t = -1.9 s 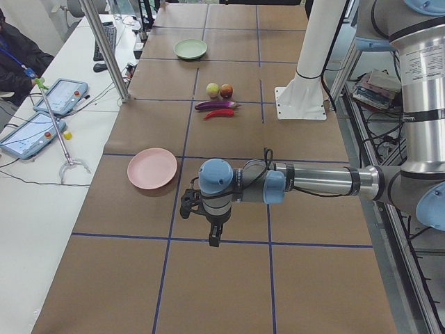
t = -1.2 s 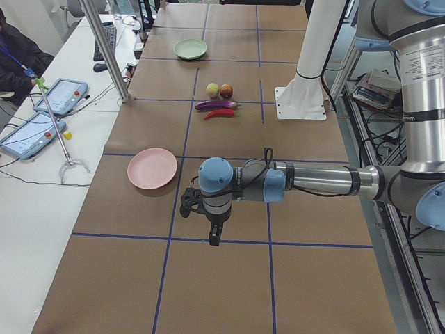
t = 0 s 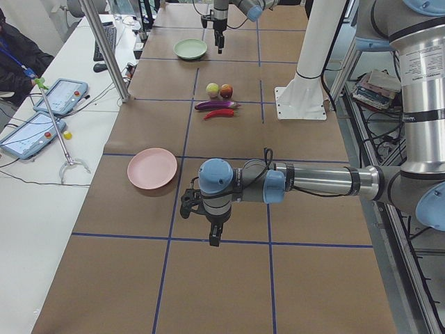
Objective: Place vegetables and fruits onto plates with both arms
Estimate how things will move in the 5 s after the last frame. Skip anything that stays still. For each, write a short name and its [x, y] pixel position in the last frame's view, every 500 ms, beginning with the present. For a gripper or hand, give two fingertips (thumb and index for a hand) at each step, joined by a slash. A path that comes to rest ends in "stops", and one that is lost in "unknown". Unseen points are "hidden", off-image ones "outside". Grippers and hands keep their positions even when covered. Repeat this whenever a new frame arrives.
red pomegranate: [226, 91] [226, 91] [226, 91] [226, 91] [226, 91] [219, 79] [210, 65] [194, 46] [195, 47] [197, 48] [198, 49]
robot's right gripper: [220, 55]/[217, 48] [227, 76]/[226, 67] [226, 87]/[225, 77] [226, 94]/[225, 83] [226, 97]/[225, 86] [225, 91]/[224, 82] [211, 69]/[210, 61] [197, 50]/[194, 43] [196, 44]/[192, 38] [195, 43]/[191, 37] [194, 52]/[191, 46]

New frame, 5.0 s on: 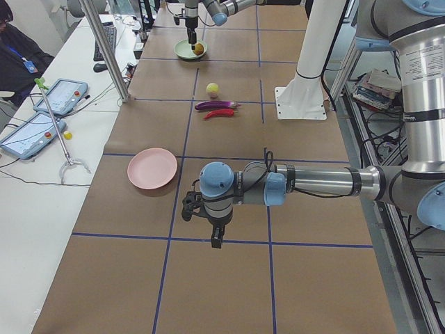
yellow-green peach: [212, 90] [212, 90] [212, 90] [212, 90] [212, 90] [207, 85] [201, 77] [185, 51] [187, 50] stops
robot's left gripper: [219, 243]/[223, 218] [219, 243]/[224, 218] [220, 243]/[224, 219] [219, 243]/[224, 218] [219, 243]/[224, 218] [219, 243]/[223, 218] [219, 243]/[224, 218] [220, 243]/[224, 218] [219, 243]/[224, 218] [218, 241]/[223, 216] [211, 232]/[218, 208]
robot's right gripper: [194, 51]/[191, 45] [202, 79]/[202, 72] [211, 92]/[213, 82] [213, 93]/[215, 82] [212, 95]/[214, 83] [211, 95]/[213, 85] [200, 81]/[200, 73] [186, 53]/[184, 47] [187, 47]/[185, 42] [187, 40]/[183, 33] [191, 18]/[190, 12]

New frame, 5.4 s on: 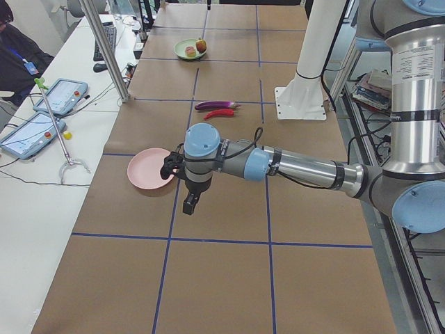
purple eggplant: [216, 105] [216, 105] [216, 105] [216, 105] [216, 105] [206, 113] [189, 126] [172, 139] [165, 148] [161, 155] [158, 162]
robot's left gripper: [191, 211]/[201, 189] [190, 170]/[197, 151] [212, 127]/[215, 111] [218, 109]/[217, 97] [217, 108]/[217, 98] [213, 104]/[213, 100] [192, 108]/[191, 103] [170, 138]/[171, 133] [163, 161]/[164, 157] [157, 163]/[159, 152] [171, 135]/[172, 122]
robot's right gripper: [210, 11]/[210, 6] [218, 10]/[218, 5] stops

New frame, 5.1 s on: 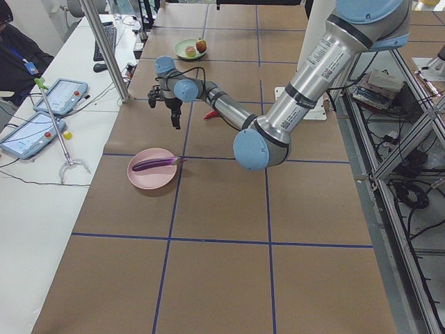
red chili pepper: [220, 113] [220, 113] [220, 113] [216, 113] [211, 112] [205, 112] [189, 129] [168, 153] [149, 175] stops
robot's left gripper: [179, 129]/[180, 116] [206, 119]/[206, 107] [218, 119]/[218, 109] [223, 119]/[223, 109] [225, 117]/[225, 112] [217, 113]/[217, 111] [176, 131]/[176, 128] [153, 161]/[153, 158] [151, 165]/[153, 157] [160, 163]/[166, 148] [187, 169]/[195, 153]

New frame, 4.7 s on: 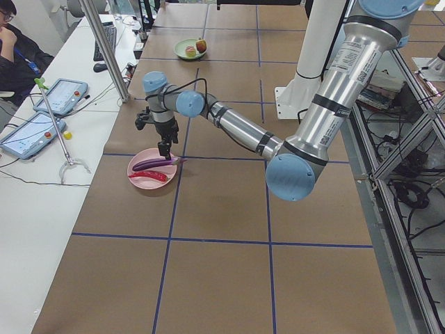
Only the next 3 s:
seated person's hand: [1, 32]/[3, 27] [3, 33]/[7, 27] [4, 33]/[10, 26] [4, 33]/[10, 25] [12, 46]/[18, 40] [24, 61]/[28, 59] [35, 77]/[39, 79]
robot's left gripper: [169, 160]/[176, 145] [192, 181]/[201, 163] [195, 221]/[203, 199] [199, 239]/[206, 215] [208, 247]/[213, 222] [217, 255]/[221, 229] [217, 255]/[221, 229]

